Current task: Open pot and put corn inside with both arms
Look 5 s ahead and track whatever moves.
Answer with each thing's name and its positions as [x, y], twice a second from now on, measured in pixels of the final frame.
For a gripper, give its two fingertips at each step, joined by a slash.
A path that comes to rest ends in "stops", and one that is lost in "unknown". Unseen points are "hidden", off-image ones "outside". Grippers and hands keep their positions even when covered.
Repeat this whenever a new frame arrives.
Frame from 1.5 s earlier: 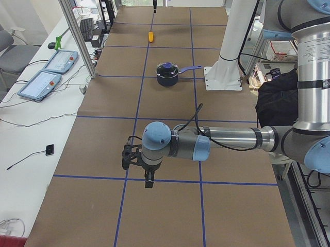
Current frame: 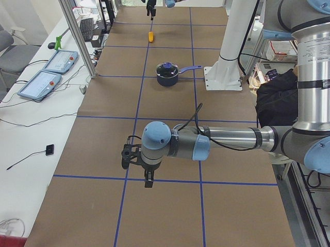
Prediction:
robot's left gripper: [147, 183]/[149, 163] [146, 178]/[147, 158] [145, 175]/[146, 156] [144, 174]/[146, 154] [144, 174]/[146, 154] [144, 174]/[145, 154] [140, 150]/[140, 132] [141, 113]/[139, 97] [144, 90]/[140, 76] [147, 85]/[143, 73] [149, 80]/[145, 69]
robot's right gripper: [152, 21]/[149, 17] [151, 29]/[146, 25] [152, 32]/[146, 28] [153, 31]/[145, 27] [154, 32]/[147, 28] [155, 35]/[147, 33] [154, 38]/[146, 35] [155, 38]/[147, 36] [154, 39]/[147, 37] [152, 39]/[149, 38] [151, 38]/[148, 37]

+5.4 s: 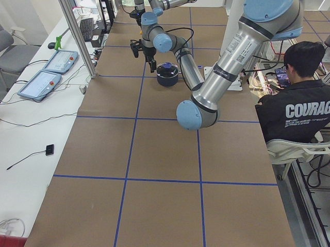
glass lid with blue knob: [167, 69] [167, 69] [167, 69] [167, 69] [167, 69] [167, 69] [167, 69] [167, 68] [167, 71] [168, 82] [169, 92]
yellow corn cob: [145, 30] [145, 30] [144, 29] [144, 28] [144, 28] [144, 28] [144, 28] [143, 28] [143, 29] [143, 33] [143, 37]
robot's left gripper: [152, 73]/[147, 63] [159, 70]/[154, 61] [164, 69]/[160, 61] [168, 69]/[164, 62] [169, 69]/[165, 62] [169, 69]/[165, 62] [169, 69]/[166, 64] [169, 69]/[166, 65] [170, 66]/[168, 62] [172, 75]/[170, 69] [170, 90]/[169, 84]
robot's right gripper: [147, 33]/[144, 32] [144, 31]/[142, 30] [144, 31]/[142, 29] [144, 31]/[142, 30] [144, 31]/[142, 30] [144, 31]/[142, 30] [144, 31]/[142, 29] [144, 31]/[142, 29] [143, 30]/[140, 29] [140, 32]/[138, 31] [142, 38]/[141, 37]

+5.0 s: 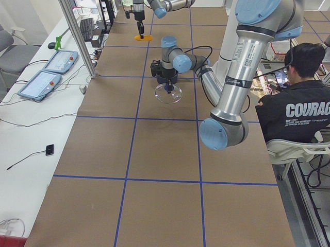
glass lid with blue knob: [169, 93] [167, 105] [166, 117] [165, 129] [165, 130] [164, 130] [164, 130] [163, 132] [160, 135] [158, 138] [158, 139]
yellow corn cob: [143, 38] [150, 47] [156, 55] [163, 64] [165, 67] [166, 70] [166, 74] [167, 75] stops
robot's left gripper: [169, 91]/[169, 85] [166, 113]/[167, 106] [166, 125]/[167, 117] [165, 130]/[166, 122] [165, 131]/[166, 123] [165, 131]/[166, 123] [165, 131]/[166, 123] [162, 136]/[164, 128] [160, 139]/[161, 131] [158, 139]/[159, 132] [157, 140]/[158, 132]
robot's right gripper: [142, 39]/[141, 38] [148, 49]/[147, 47] [156, 60]/[156, 58] [162, 67]/[162, 65] [164, 70]/[163, 67] [163, 71]/[162, 69] [161, 71]/[159, 66] [151, 55]/[149, 50] [147, 40]/[144, 36] stops

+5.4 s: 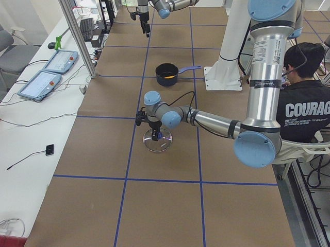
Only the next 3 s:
robot's left gripper: [156, 140]/[158, 132] [156, 140]/[159, 129] [152, 150]/[156, 137] [153, 172]/[158, 156] [156, 187]/[160, 169] [160, 193]/[163, 173] [161, 195]/[164, 175]
robot's right gripper: [148, 38]/[145, 35] [148, 36]/[144, 33] [149, 31]/[146, 27] [154, 21]/[152, 17] [157, 14]/[156, 11] [158, 12]/[157, 9] [158, 12]/[157, 9]

